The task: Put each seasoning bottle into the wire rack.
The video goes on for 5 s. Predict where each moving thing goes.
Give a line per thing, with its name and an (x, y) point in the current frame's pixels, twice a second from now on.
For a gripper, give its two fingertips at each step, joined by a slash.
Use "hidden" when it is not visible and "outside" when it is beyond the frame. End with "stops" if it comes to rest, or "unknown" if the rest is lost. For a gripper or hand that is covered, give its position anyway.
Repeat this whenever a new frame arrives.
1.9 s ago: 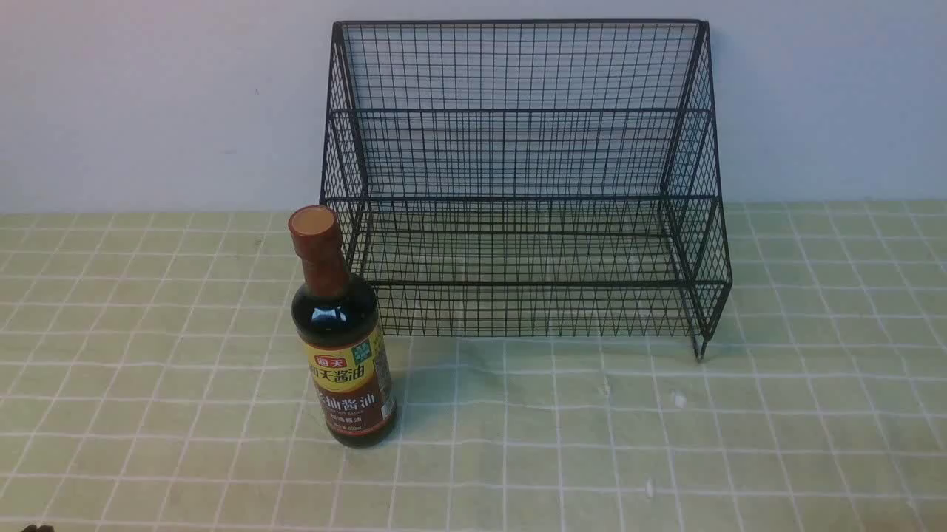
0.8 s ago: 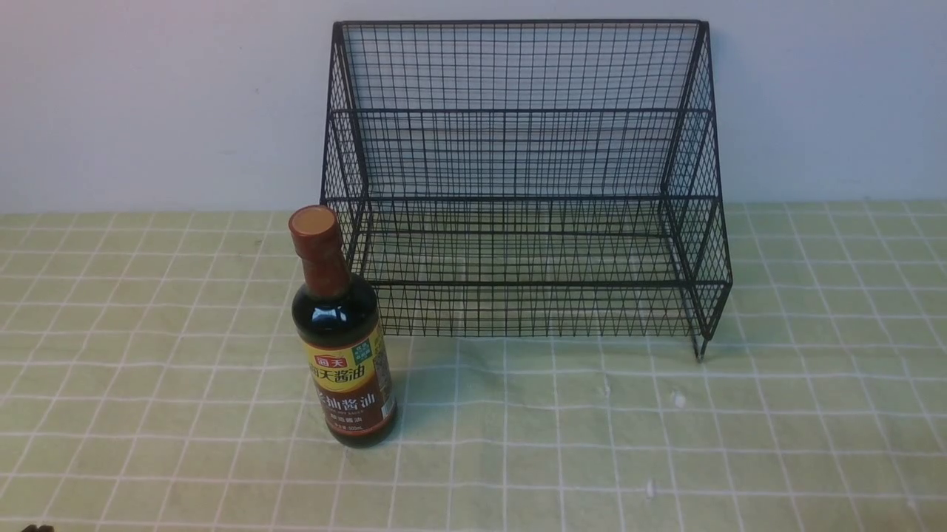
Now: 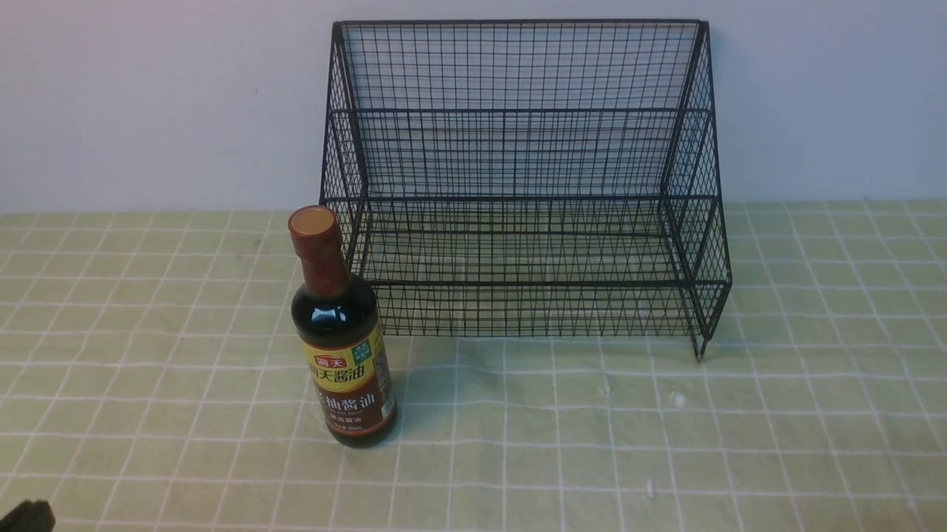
dark soy sauce bottle: (342, 335) (342, 335) (342, 335) (342, 335) (343, 334) (348, 328) (325, 207) (297, 39) (369, 52) (395, 115) (407, 152)
robot's left gripper: outside outside (155, 223)/(158, 225) (268, 151)/(329, 179) (333, 213)/(388, 249) (361, 240)/(381, 254) outside/(334, 5) outside outside outside/(442, 10) (433, 62)/(452, 72)

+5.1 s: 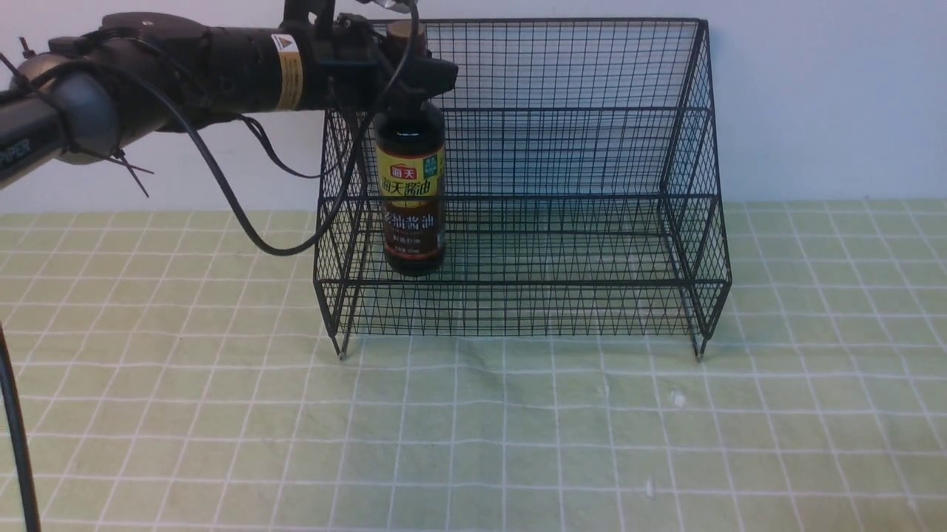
robot's left gripper: (433, 62)/(453, 72) outside/(443, 14) outside outside outside (63, 27)/(63, 27) outside outside outside outside outside

